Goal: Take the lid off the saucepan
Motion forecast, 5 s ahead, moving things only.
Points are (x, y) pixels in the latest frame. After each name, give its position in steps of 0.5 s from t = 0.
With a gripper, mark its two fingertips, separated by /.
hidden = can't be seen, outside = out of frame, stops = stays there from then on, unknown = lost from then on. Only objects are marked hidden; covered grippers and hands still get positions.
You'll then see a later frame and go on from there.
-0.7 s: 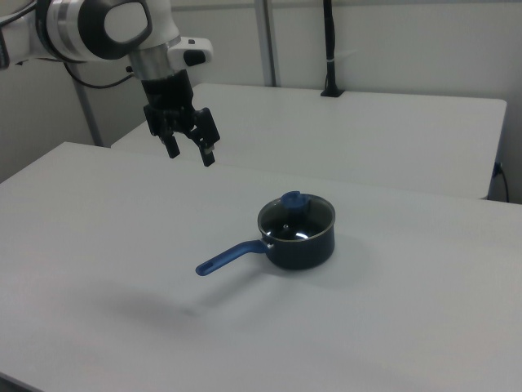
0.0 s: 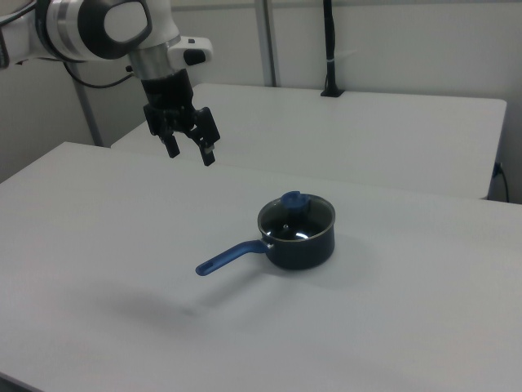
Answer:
glass lid with blue knob: (296, 216) (296, 216) (296, 216) (296, 216) (296, 216) (296, 216) (296, 216) (296, 215) (295, 215) (268, 216) (215, 219)
black robot gripper: (175, 156)/(210, 163) (195, 163)/(229, 173) (223, 170)/(256, 182) (255, 176)/(285, 190) (284, 183)/(312, 197) (284, 191)/(309, 202) (284, 199)/(306, 207) (283, 201)/(304, 208) (283, 199)/(302, 206) (256, 199)/(275, 206) (203, 200)/(224, 207)

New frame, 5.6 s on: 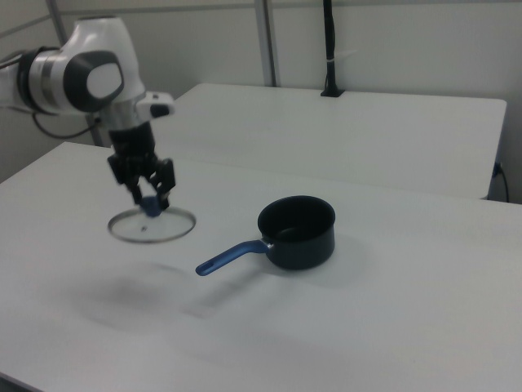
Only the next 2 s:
glass lid with blue knob: (152, 222) (152, 257) (153, 288) stops
black robot gripper: (139, 203)/(163, 208) (139, 239)/(162, 245) (141, 264)/(164, 271) (152, 213)/(179, 223) (162, 163)/(195, 175)

